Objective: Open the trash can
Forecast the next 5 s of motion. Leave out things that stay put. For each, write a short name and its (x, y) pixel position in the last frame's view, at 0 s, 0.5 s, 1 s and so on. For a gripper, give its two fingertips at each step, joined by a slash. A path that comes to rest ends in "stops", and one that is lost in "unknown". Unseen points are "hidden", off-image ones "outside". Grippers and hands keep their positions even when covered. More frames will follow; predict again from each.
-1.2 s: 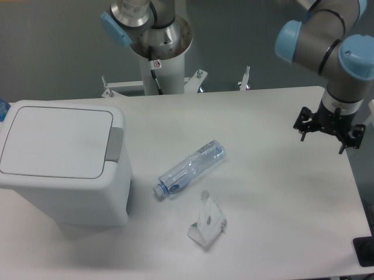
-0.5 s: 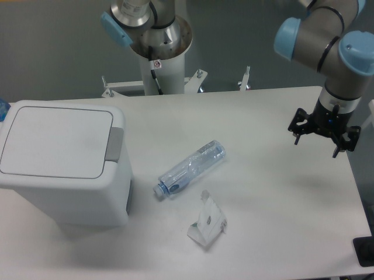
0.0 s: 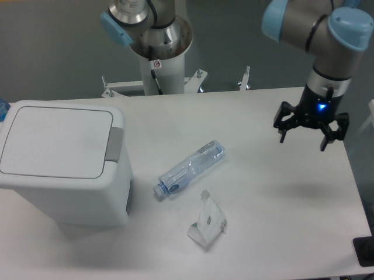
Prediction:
gripper: (322, 148)/(285, 140) (293, 143)/(254, 137) (247, 156)/(205, 150) (202, 159)/(159, 151) (164, 155)/(119, 146) (157, 149)/(113, 140) (157, 153)/(114, 144) (157, 151)/(114, 142) (157, 152)/(115, 143) (157, 154)/(115, 145) (157, 155)/(115, 146)

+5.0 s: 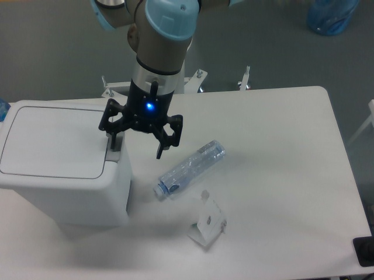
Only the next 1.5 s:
white trash can lid: (57, 142) (38, 132) (12, 118) (12, 122)
gripper: (157, 155)/(115, 146) (158, 156)/(116, 147) (158, 157)/(116, 148) (166, 154)/(123, 145)

